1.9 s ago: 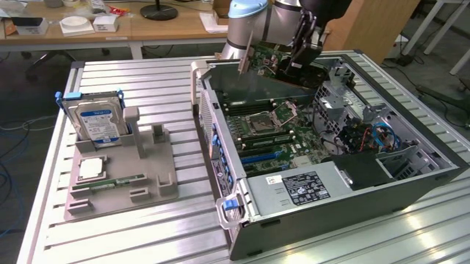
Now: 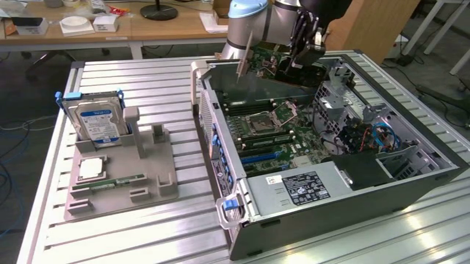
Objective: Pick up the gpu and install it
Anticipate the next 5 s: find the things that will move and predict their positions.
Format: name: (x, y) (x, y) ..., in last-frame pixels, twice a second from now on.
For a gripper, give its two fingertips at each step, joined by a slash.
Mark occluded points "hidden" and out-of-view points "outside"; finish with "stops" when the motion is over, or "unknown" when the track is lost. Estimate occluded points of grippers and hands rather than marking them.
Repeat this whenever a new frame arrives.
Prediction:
green graphics card: (282, 66) (282, 67) (282, 67) (281, 68) (283, 69) (285, 71) (287, 73) (289, 74) stops
gripper: (288, 70)/(289, 76) (287, 70)/(289, 76) (287, 70)/(288, 76) (286, 70)/(289, 76) (288, 71)/(291, 77) (291, 72)/(294, 78) (293, 74)/(297, 80) (296, 76)/(299, 81) stops

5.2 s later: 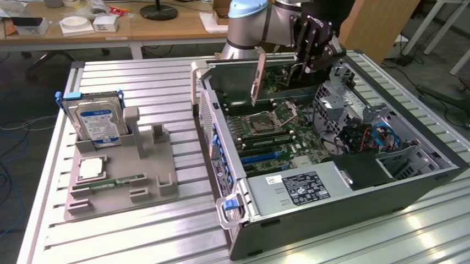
green graphics card: (292, 76) (291, 77) (290, 78) (289, 79) (288, 80) (287, 81) (285, 86) (283, 90) (280, 94) (278, 98) (278, 100)
gripper: (297, 76)/(301, 82) (297, 77)/(302, 82) (298, 78)/(301, 83) (297, 80)/(300, 85) (296, 81)/(300, 87) (295, 82)/(299, 88) (292, 86)/(295, 91) (291, 89)/(294, 95) (287, 93)/(290, 99) (284, 96)/(287, 102) (284, 99)/(287, 104)

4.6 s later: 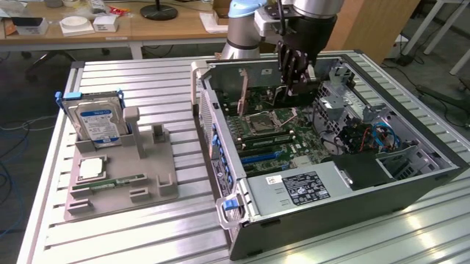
green graphics card: (278, 98) (278, 101) (277, 104) (276, 106) (276, 109) (275, 111) (275, 113) (275, 115) stops
gripper: (283, 97)/(286, 102) (284, 99)/(287, 105) (284, 102)/(287, 107) (283, 105)/(286, 110) (282, 107)/(285, 113) (281, 108)/(284, 114) (281, 110)/(284, 116) (281, 113)/(284, 118) stops

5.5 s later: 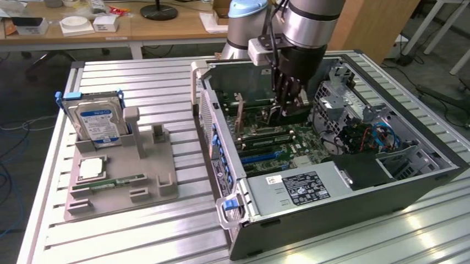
green graphics card: (272, 119) (272, 121) (272, 122) (272, 124) (271, 126) (270, 129) (268, 130) (267, 133) (266, 135) stops
gripper: (278, 116)/(281, 121) (278, 117)/(281, 122) (279, 119)/(283, 125) (278, 121)/(281, 127) (278, 123)/(281, 129) (276, 126)/(279, 132) (274, 128)/(277, 134) (273, 131)/(276, 137) (271, 133)/(274, 139) stops

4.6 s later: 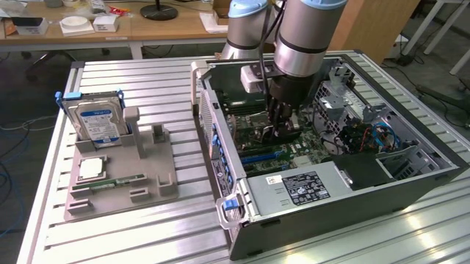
green graphics card: (265, 136) (265, 137) (264, 138) (263, 139) (262, 139) (261, 140) (261, 141) (260, 142) stops
gripper: (271, 134)/(274, 140) (271, 136)/(274, 142) (271, 137)/(273, 143) (270, 137)/(272, 143) (269, 138)/(272, 144) (268, 139)/(271, 145) (268, 141)/(271, 147) (268, 141)/(270, 147) stops

